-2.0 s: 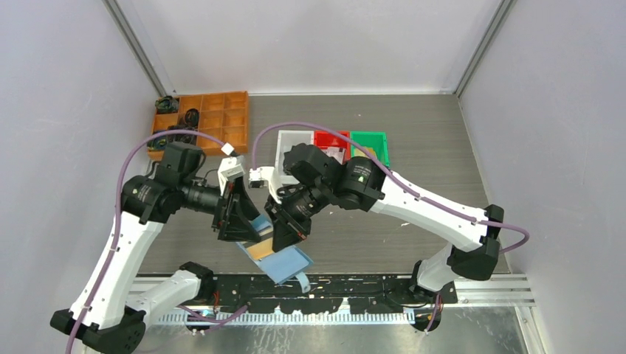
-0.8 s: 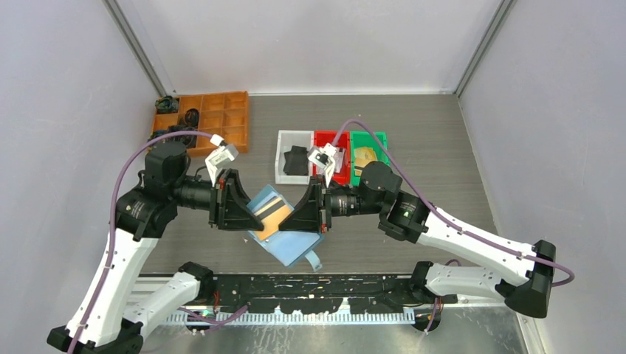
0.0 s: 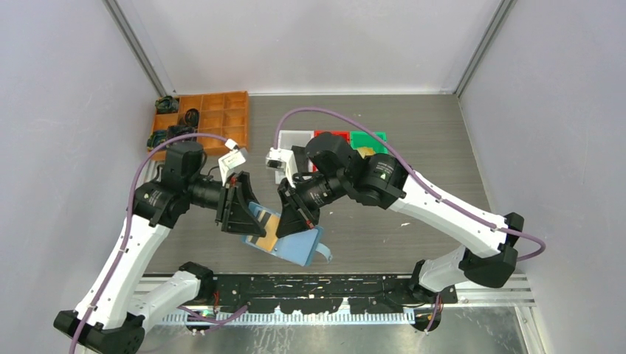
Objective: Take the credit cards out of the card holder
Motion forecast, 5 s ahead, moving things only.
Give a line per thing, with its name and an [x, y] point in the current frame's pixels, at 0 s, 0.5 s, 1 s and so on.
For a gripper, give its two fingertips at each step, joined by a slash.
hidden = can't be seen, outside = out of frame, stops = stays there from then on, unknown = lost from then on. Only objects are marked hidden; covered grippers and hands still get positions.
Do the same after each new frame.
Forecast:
blue card holder: [282, 234] [282, 231] [280, 212] [280, 194] [279, 196] [278, 203] [279, 209] [279, 210] [277, 202] stops
gold credit card: [266, 230] [265, 226] [272, 210] [270, 193] [268, 196] [268, 203] [270, 207] [277, 211] [287, 206] [311, 204] [345, 167]
robot's left gripper: [270, 222]/[267, 231] [269, 229]/[268, 231] [271, 213]/[271, 214] [272, 194]/[272, 195] [271, 198]/[271, 199] [269, 205]/[269, 207] [270, 206]/[269, 208] [270, 206]/[269, 207] [271, 198]/[271, 199] stops
robot's right gripper: [278, 234]/[278, 233] [277, 231]/[279, 226] [311, 202]/[316, 189] [280, 211]/[285, 207] [278, 206]/[282, 203] [276, 195]/[278, 193] [281, 199]/[281, 199] [288, 205]/[288, 205] [279, 203]/[280, 202] [307, 205]/[307, 205] [344, 169]/[345, 169]

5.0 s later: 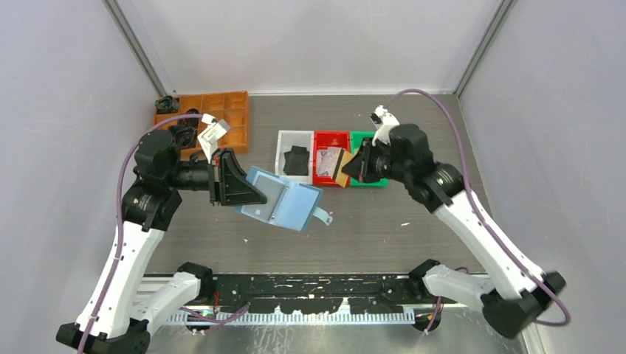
blue card holder: [279, 199] [277, 207] [277, 210] [277, 212] [277, 209] [277, 208] [276, 208] [275, 207] [277, 212] stops
gold credit card: [344, 167] [363, 162] [367, 162] [368, 164] [367, 162] [367, 161] [367, 161] [367, 161] [367, 161] [367, 161] hidden
robot's left gripper: [267, 196]/[267, 198] [264, 204]/[264, 206] [262, 208]/[262, 211] [262, 209]/[262, 212] [263, 206]/[263, 208] [264, 205]/[264, 208] [264, 204]/[264, 207] [264, 197]/[265, 206] [262, 206]/[262, 210] stops
robot's right gripper: [345, 169]/[345, 169] [369, 153]/[370, 153] [360, 155]/[360, 155] [361, 159]/[366, 159] [359, 129]/[376, 130] [302, 165]/[306, 154] [290, 225]/[290, 214] [279, 213]/[280, 213] [284, 215]/[284, 214] [284, 221]/[287, 215] [275, 218]/[277, 209]

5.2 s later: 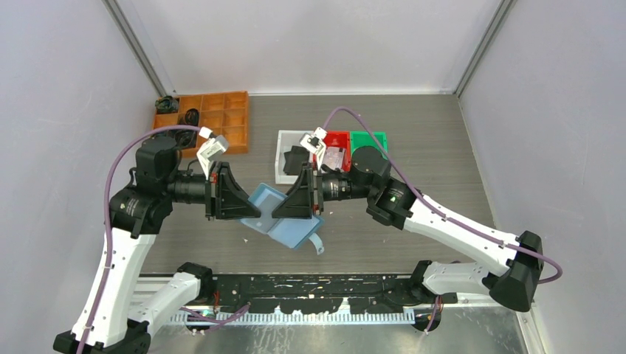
robot's left gripper: [261, 210]/[261, 212] [262, 205]/[261, 213] [263, 206]/[263, 207] [260, 200]/[260, 201] [258, 203]/[258, 204] [255, 192]/[255, 193] [253, 190]/[253, 191] [252, 191]/[253, 194] [262, 205]/[264, 216] [266, 208]/[266, 211] [266, 204]/[267, 206]
robot's right gripper: [272, 214]/[273, 209] [275, 214]/[275, 212] [279, 217]/[279, 215] [279, 220]/[279, 213] [278, 219]/[279, 215] [283, 227]/[284, 215] [283, 229]/[284, 216] [283, 221]/[284, 219] [286, 224]/[287, 224] [283, 229]/[284, 228] [308, 203]/[315, 193]

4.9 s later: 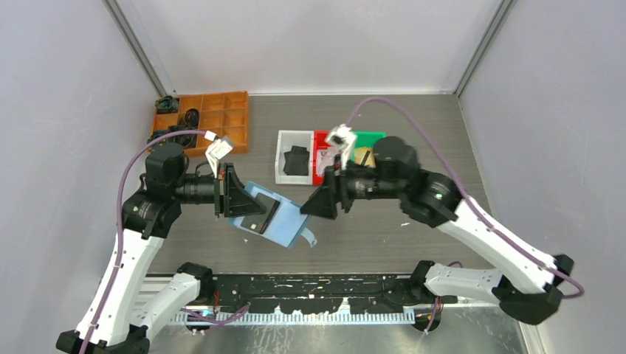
blue card holder: [271, 215] [270, 203] [267, 196] [267, 195] [268, 201] [270, 201] [268, 199] [265, 202] [252, 214] [242, 229] [239, 231]
black credit card: [260, 213] [263, 203] [262, 198] [263, 197] [265, 202] [274, 207] [279, 207] [295, 202] [315, 179] [304, 162] [300, 158]
robot's left gripper: [266, 206]/[266, 208] [268, 195]/[268, 196] [267, 190]/[268, 191] [267, 190]/[267, 191] [268, 194]/[267, 196] [267, 196]/[267, 197] [267, 195]/[267, 196] [263, 190]/[263, 191] [249, 213]/[250, 215] [239, 228]/[240, 230] [239, 227]/[240, 229]
robot's right gripper: [300, 210]/[308, 200] [284, 209]/[289, 205] [273, 202]/[276, 201] [269, 199]/[270, 198] [274, 204]/[275, 204] [282, 208]/[282, 208] [277, 205]/[277, 205] [301, 209]/[301, 208] [312, 169]/[313, 169] [300, 150]/[300, 150] [300, 151]/[302, 151]

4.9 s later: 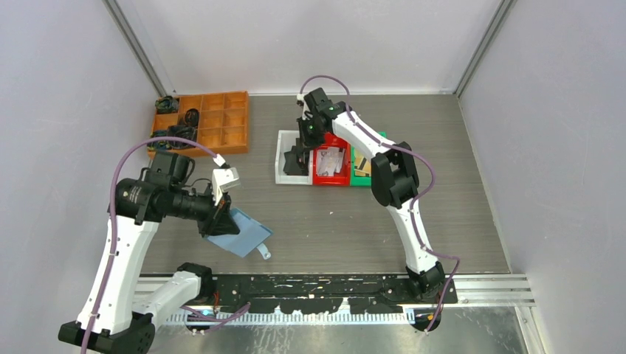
blue card holder: [239, 232] [241, 230] [242, 228] [244, 227] [246, 229] [247, 232] [249, 232] [251, 224] stops
robot's left gripper: [239, 227]/[240, 230] [240, 225]/[241, 227] [243, 228]/[243, 231] [243, 214]/[244, 217] [244, 203]/[245, 212] [248, 227]/[249, 233] [241, 224]/[245, 241] [207, 177]/[230, 187] [214, 187]/[237, 190] [204, 173]/[230, 176] [216, 178]/[241, 181]
robot's right gripper: [301, 152]/[302, 152] [297, 148]/[306, 147] [272, 175]/[283, 170] [320, 197]/[338, 191] [346, 188]/[370, 187] [358, 184]/[383, 186] [374, 174]/[401, 182] [420, 171]/[445, 187] [434, 175]/[456, 194] [430, 175]/[452, 193] [414, 172]/[438, 184]

